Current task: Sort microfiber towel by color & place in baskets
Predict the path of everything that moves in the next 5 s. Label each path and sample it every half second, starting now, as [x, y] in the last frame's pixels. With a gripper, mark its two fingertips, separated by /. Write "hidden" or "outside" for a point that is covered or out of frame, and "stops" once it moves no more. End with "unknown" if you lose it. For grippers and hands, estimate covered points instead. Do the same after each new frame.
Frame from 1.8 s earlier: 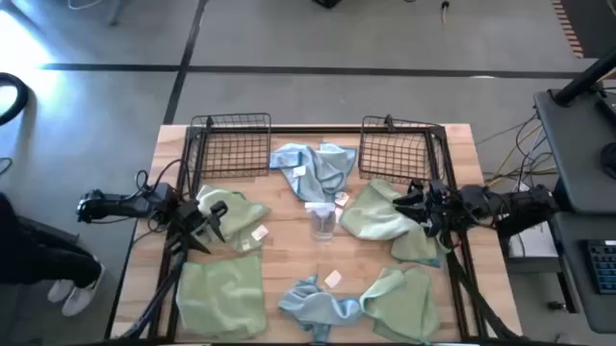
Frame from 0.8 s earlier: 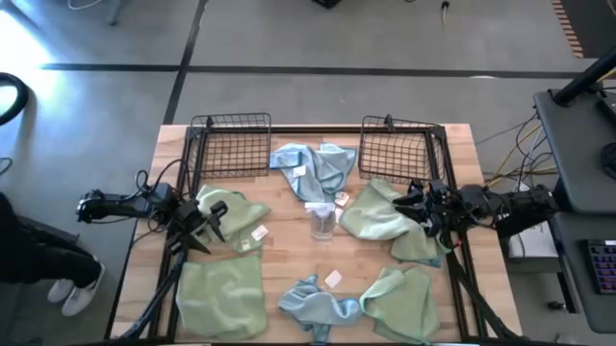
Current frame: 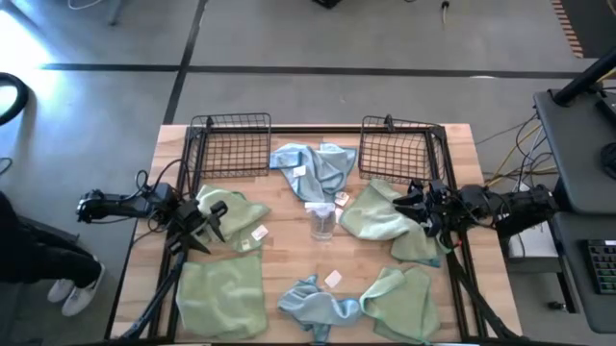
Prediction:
robot's left gripper: [223, 243]/[211, 254] [223, 243]/[211, 254] [223, 243]/[211, 254] [223, 243]/[211, 254] [223, 243]/[211, 254] [227, 238]/[215, 249] [236, 218]/[229, 232] [232, 170]/[236, 181] [231, 169]/[235, 179] [232, 170]/[233, 178] [230, 170]/[229, 177]
robot's right gripper: [391, 210]/[389, 205] [391, 210]/[389, 205] [391, 208]/[389, 203] [391, 206]/[389, 201] [391, 206]/[389, 201] [390, 198]/[390, 193] [390, 197]/[390, 193] [390, 197]/[390, 193] [390, 198]/[390, 193] [390, 197]/[390, 193] [393, 193]/[392, 189]

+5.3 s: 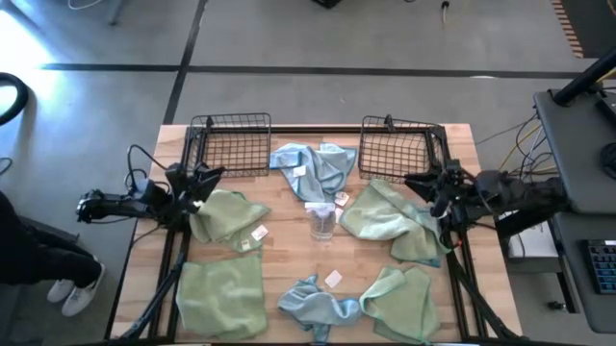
robot's left gripper: [224, 168]/[221, 176] [215, 169]/[211, 184] [234, 175]/[230, 191] [244, 187]/[243, 201] [244, 189]/[244, 202] [248, 185]/[248, 200] [247, 183]/[246, 198] [242, 184]/[239, 200] [238, 183]/[236, 198] stops
robot's right gripper: [397, 184]/[397, 179] [398, 179]/[399, 173] [421, 186]/[423, 181] [429, 200]/[430, 194] [423, 196]/[425, 190] [418, 212]/[420, 205] [414, 225]/[416, 218] [402, 235]/[403, 229] [401, 237]/[401, 231] [398, 233]/[399, 231] [395, 225]/[395, 225]

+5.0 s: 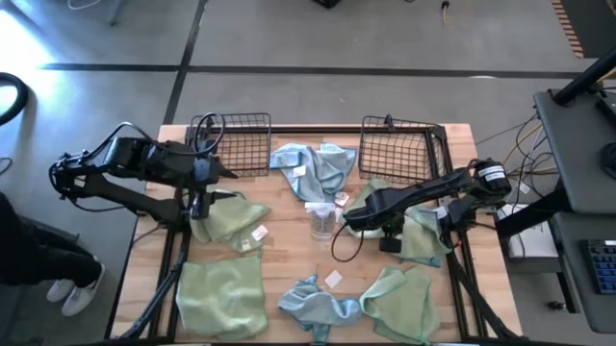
green microfiber towel: [387, 220] [377, 212] [370, 163] [383, 140] [390, 143] [390, 151] [390, 157] stops
robot's right gripper: [395, 225]/[395, 225] [383, 190]/[383, 190] [387, 137]/[387, 137] [406, 103]/[407, 103] [411, 112]/[411, 112] [405, 130]/[410, 126] [398, 189]/[402, 186] [419, 222]/[422, 219] [411, 234]/[415, 231] [410, 235]/[415, 229] [408, 238]/[412, 232]

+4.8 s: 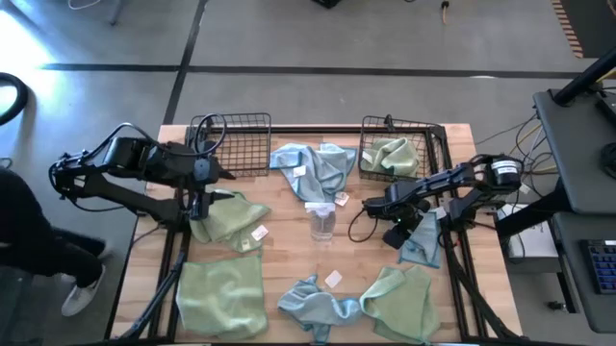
blue microfiber towel: [414, 230] [414, 230] [397, 224] [359, 192] [323, 166] [292, 165] [266, 163] [271, 160] [273, 161] [272, 161] [272, 169]
robot's left gripper: [236, 180]/[234, 195] [236, 180]/[235, 195] [237, 179]/[235, 195] [242, 179]/[241, 195] [252, 166]/[253, 183] [261, 159]/[262, 176] [262, 158]/[263, 175] [257, 141]/[261, 157] [261, 145]/[264, 155] [259, 148]/[260, 150] [258, 150]/[258, 150]
robot's right gripper: [406, 238]/[411, 232] [408, 236]/[409, 234] [390, 224]/[391, 224] [362, 177]/[362, 177] [329, 154]/[329, 154] [291, 151]/[291, 151] [272, 155]/[272, 155] [270, 158]/[271, 158] stops

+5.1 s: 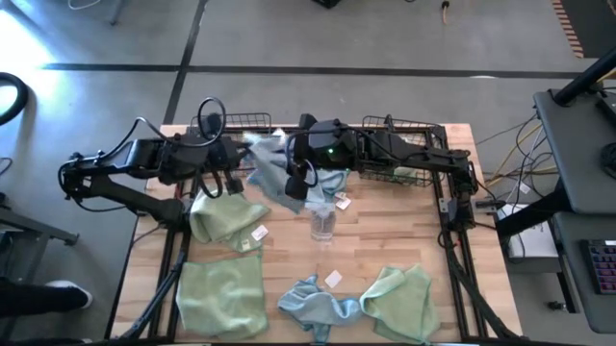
blue microfiber towel: [272, 170] [237, 145] [212, 137] [201, 131] [207, 129] [222, 135] [224, 139] [236, 145] [241, 154] [242, 161] [243, 162]
robot's left gripper: [254, 143]/[254, 143] [219, 117]/[219, 117] [192, 103]/[192, 103] [173, 92]/[174, 92] [184, 87]/[184, 87] [201, 99]/[203, 101] [190, 92]/[200, 99] [204, 96]/[214, 103] [214, 113]/[223, 121] [247, 134]/[252, 143] [278, 153]/[281, 161]
robot's right gripper: [272, 159]/[274, 150] [281, 152]/[285, 143] [281, 155]/[285, 146] [281, 155]/[285, 146] [282, 156]/[286, 147] [287, 160]/[290, 150] [287, 160]/[290, 150] [288, 160]/[291, 151] [288, 160]/[292, 151] [302, 167]/[305, 158] [315, 164]/[318, 155]

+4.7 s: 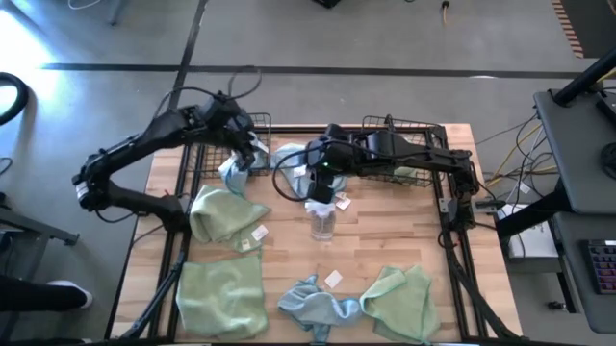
robot's left gripper: [256, 139]/[260, 149] [287, 156]/[289, 165] [296, 153]/[298, 162] [300, 153]/[303, 161] [306, 157]/[309, 165] [307, 163]/[310, 170] [307, 165]/[309, 170] [305, 169]/[307, 173] [307, 169]/[307, 170] [309, 166]/[309, 166] [299, 142]/[299, 142]
robot's right gripper: [310, 169]/[313, 160] [316, 162]/[320, 153] [321, 164]/[324, 155] stops

